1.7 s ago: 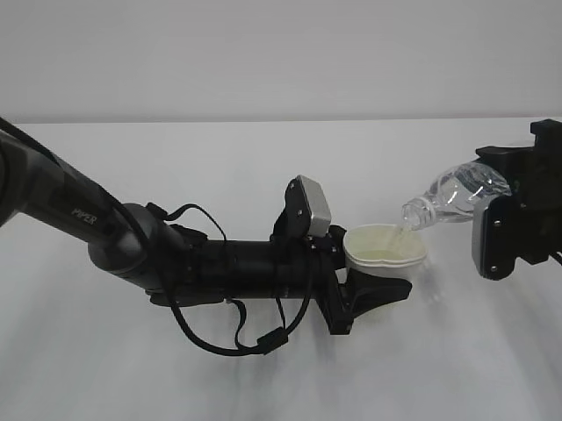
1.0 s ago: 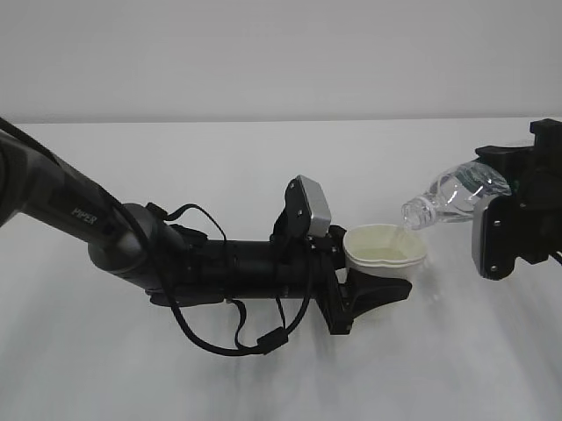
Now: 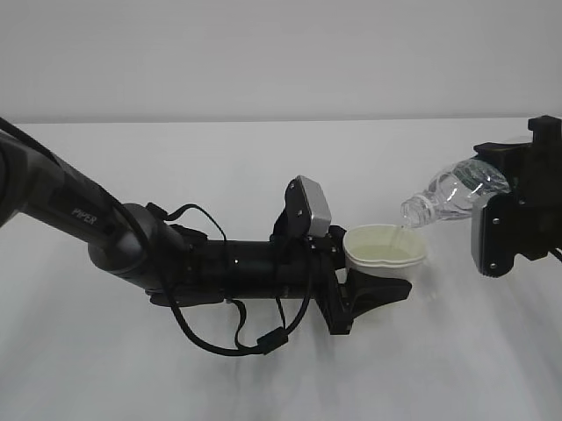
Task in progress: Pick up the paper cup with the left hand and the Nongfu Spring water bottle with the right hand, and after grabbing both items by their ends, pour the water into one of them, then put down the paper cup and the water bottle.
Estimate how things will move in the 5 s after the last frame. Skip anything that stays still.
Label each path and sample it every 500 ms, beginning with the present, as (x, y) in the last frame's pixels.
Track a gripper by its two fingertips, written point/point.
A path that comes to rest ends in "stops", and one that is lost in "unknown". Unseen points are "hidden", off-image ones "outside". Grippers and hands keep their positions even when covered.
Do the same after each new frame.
white paper cup: (384, 264) (384, 261) (384, 259) (385, 257) (384, 256) (383, 250) (383, 250) (384, 252) stops
clear water bottle with green label: (480, 183) (480, 183) (479, 183) (480, 185) (482, 180) (488, 155) (503, 133) (499, 154) (494, 176) (486, 179) (478, 180)
robot's left gripper: (394, 261)/(410, 289) (393, 260)/(409, 287) (393, 260)/(409, 287) (396, 252)/(412, 279) (396, 252)/(412, 279) (393, 246)/(410, 271) (394, 244)/(412, 270) (395, 244)/(412, 270) (396, 248)/(413, 275) stops
robot's right gripper: (480, 181)/(480, 151) (477, 182)/(477, 152) (477, 182)/(477, 152) (476, 186)/(478, 155) (472, 188)/(482, 157) (466, 171)/(489, 144) (475, 149)/(507, 132) (475, 181)/(506, 174) (456, 199)/(484, 194) (441, 192)/(467, 187) (435, 195)/(460, 191)

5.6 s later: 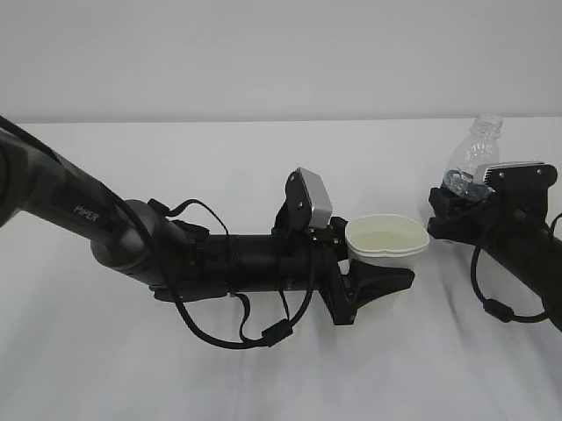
white paper cup: (385, 255) (384, 254) (374, 246) (338, 224) (282, 226) (228, 220) (193, 203) (169, 191) (164, 181) (165, 184) (166, 187)
robot's left gripper: (397, 250)/(413, 278) (397, 250)/(413, 278) (385, 241)/(401, 266) (350, 217)/(366, 238) (291, 218)/(306, 233) (232, 209)/(250, 224) (200, 195)/(221, 206) (170, 183)/(194, 190) (167, 176)/(192, 183) (167, 176)/(192, 183) (168, 183)/(192, 189)
robot's right gripper: (432, 198)/(460, 195) (426, 202)/(467, 197) (445, 197)/(490, 191) (471, 196)/(521, 187) (476, 212)/(526, 202) (475, 211)/(524, 203) (473, 216)/(522, 209) (471, 222)/(519, 214) stops

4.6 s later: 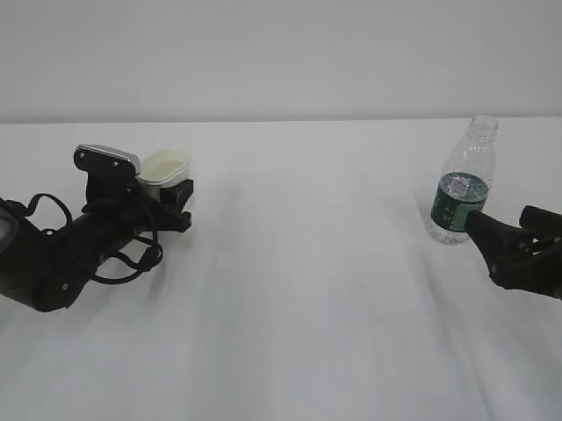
robot's left gripper: (167, 179)/(192, 185) (168, 183)/(192, 189) (168, 184)/(205, 196) (158, 195)/(197, 207) (135, 209)/(177, 221) (95, 192)/(142, 203) (46, 141)/(96, 151) outside/(50, 127) outside outside outside
robot's right gripper: (469, 222)/(516, 216) (469, 222)/(516, 216) (469, 222)/(516, 216) (469, 223)/(516, 217) (478, 272)/(525, 266) (520, 221)/outside (560, 190)/outside (549, 134)/outside outside outside outside

